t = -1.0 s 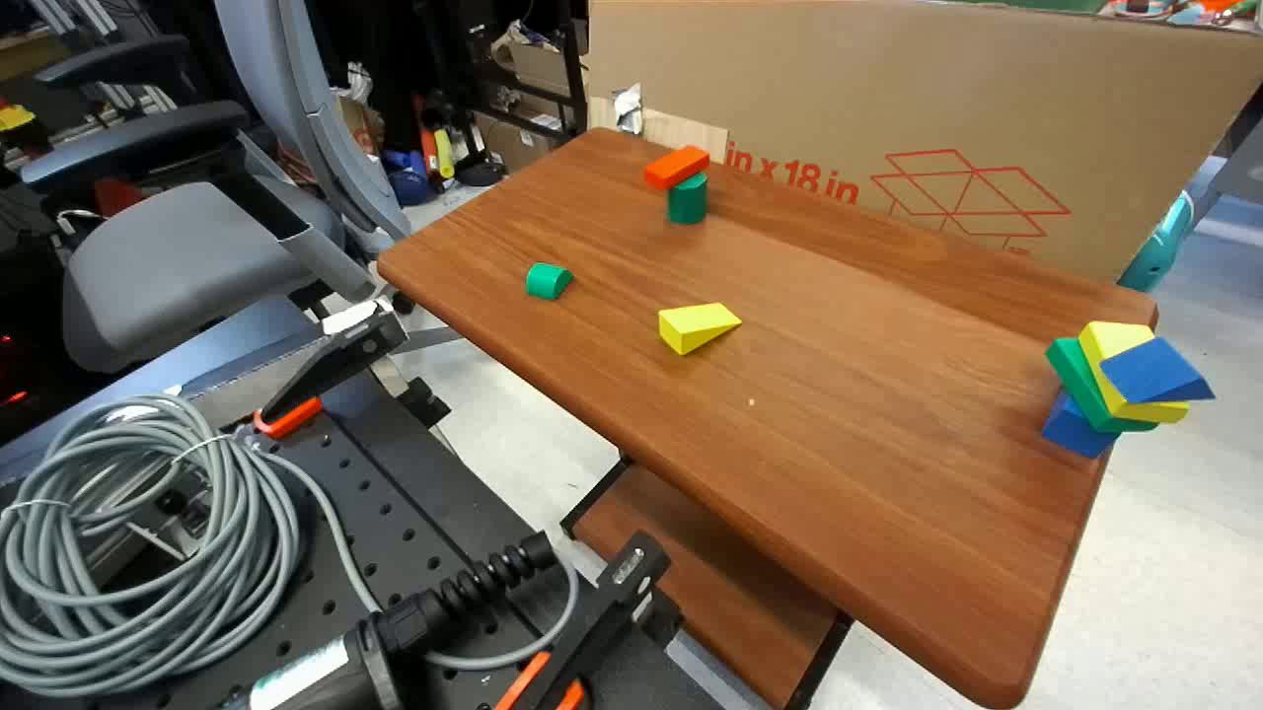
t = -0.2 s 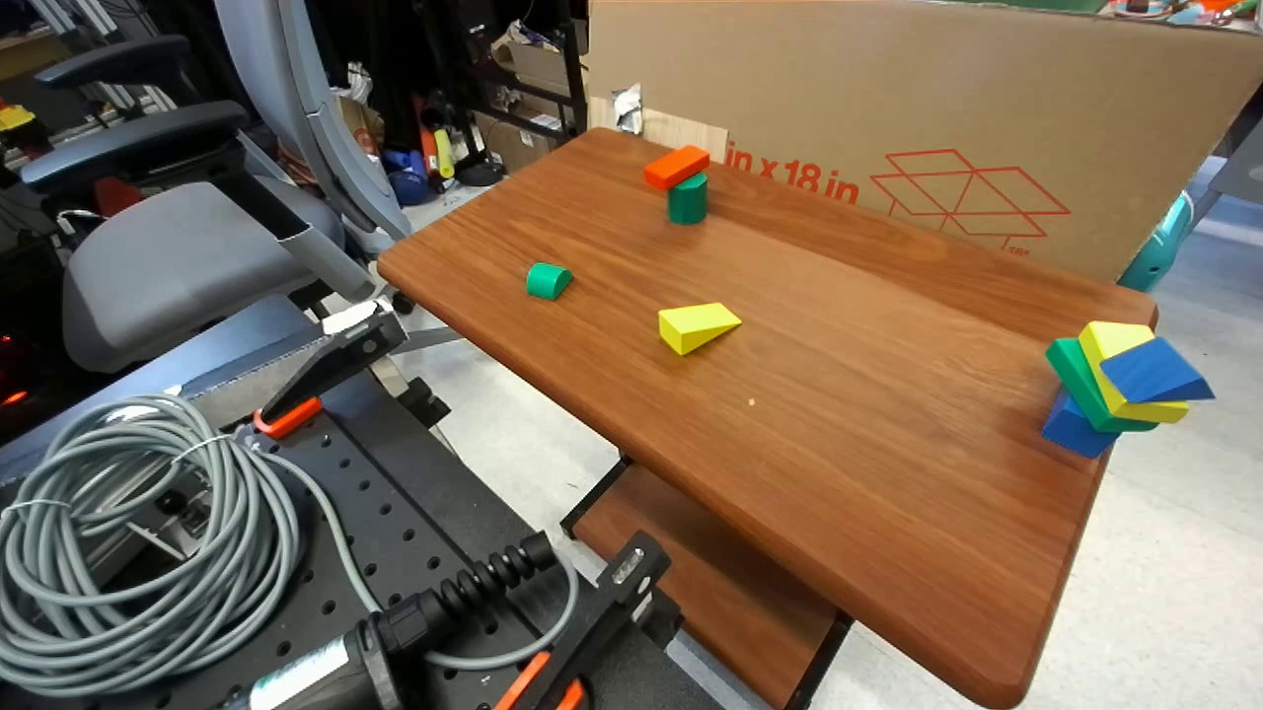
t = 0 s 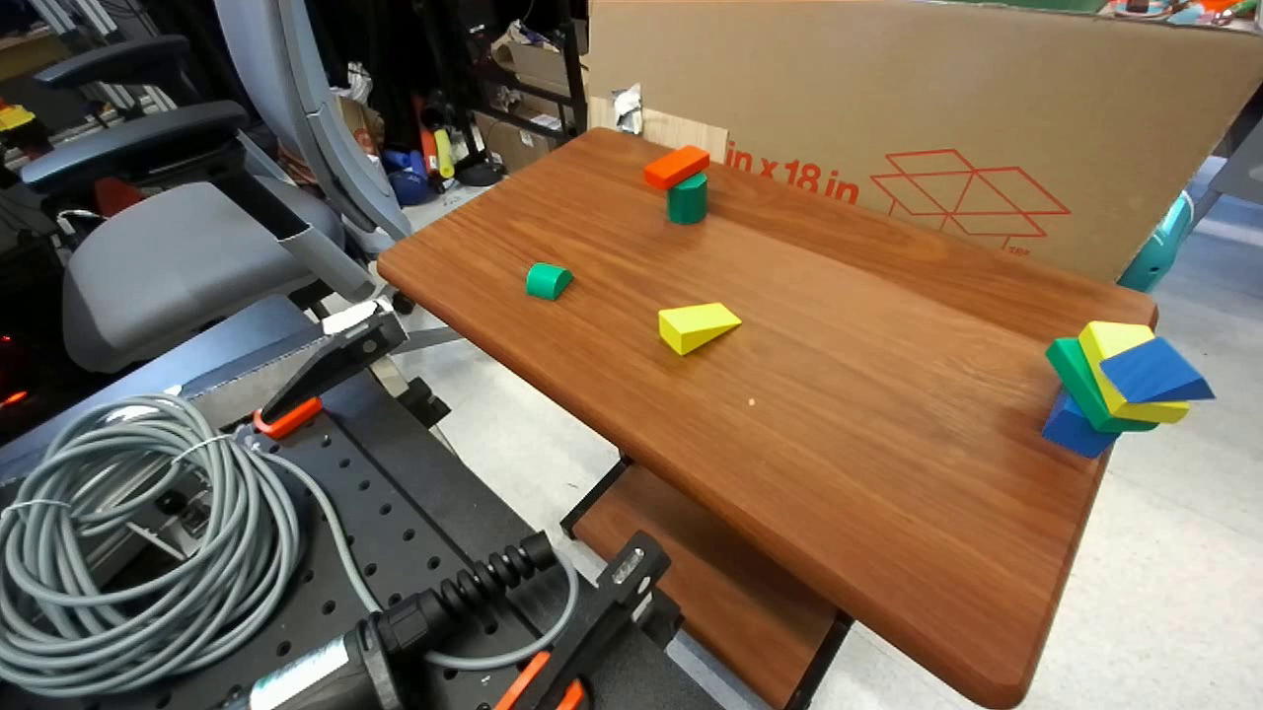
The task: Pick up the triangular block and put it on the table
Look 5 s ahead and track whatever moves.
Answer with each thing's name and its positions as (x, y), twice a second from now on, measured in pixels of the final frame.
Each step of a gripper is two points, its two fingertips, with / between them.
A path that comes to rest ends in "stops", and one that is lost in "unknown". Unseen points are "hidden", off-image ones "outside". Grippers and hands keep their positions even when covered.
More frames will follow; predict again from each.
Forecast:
black robot gripper: outside outside outside outside outside outside outside outside (1235, 172)/(1261, 221) (1205, 253)/(1261, 313) (1158, 317)/(1261, 389)

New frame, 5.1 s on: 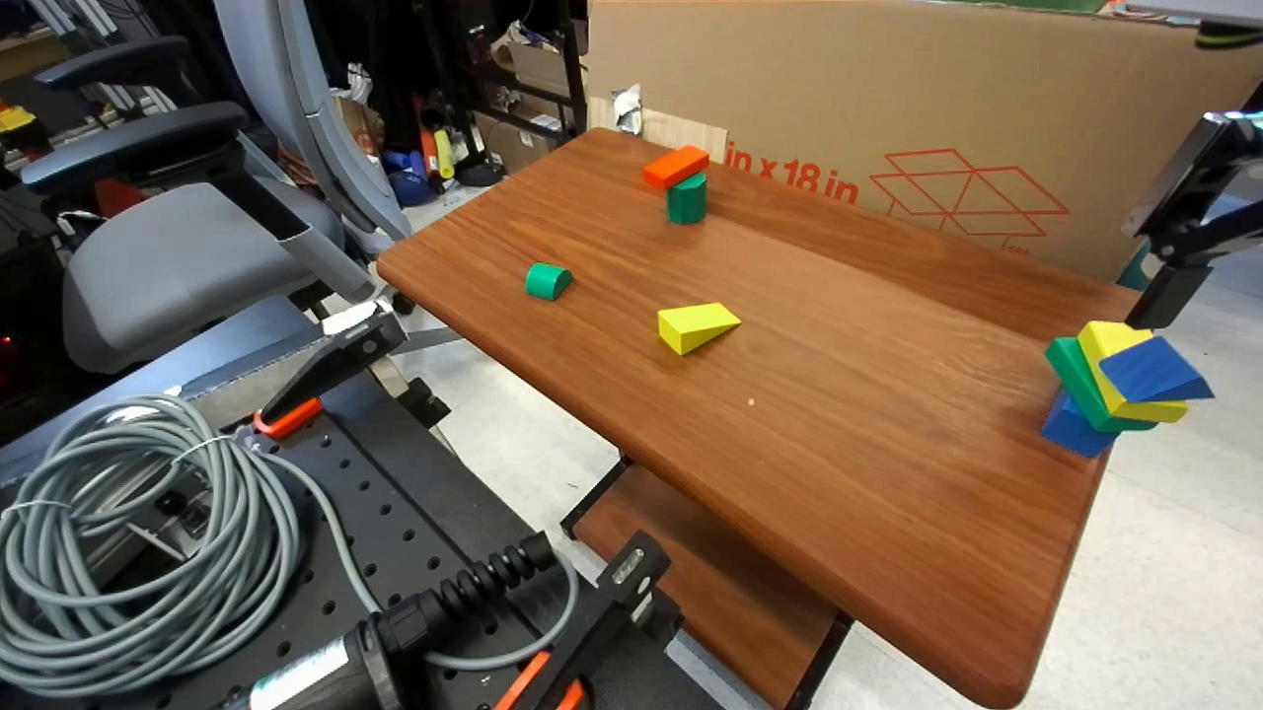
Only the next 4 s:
blue triangular block: (1156, 371) (1158, 372) (1174, 389) (1120, 334) (987, 264) (893, 282) (906, 313) (918, 344) (928, 367)
black robot gripper: (1145, 327)/(1261, 402) (1134, 350)/(1259, 429) (1149, 369)/(1224, 416) (1100, 318)/(1169, 355) (972, 255)/(1030, 280) (881, 271)/(932, 291) (898, 254)/(994, 276) (915, 237)/(1057, 261) (928, 225)/(1103, 250)

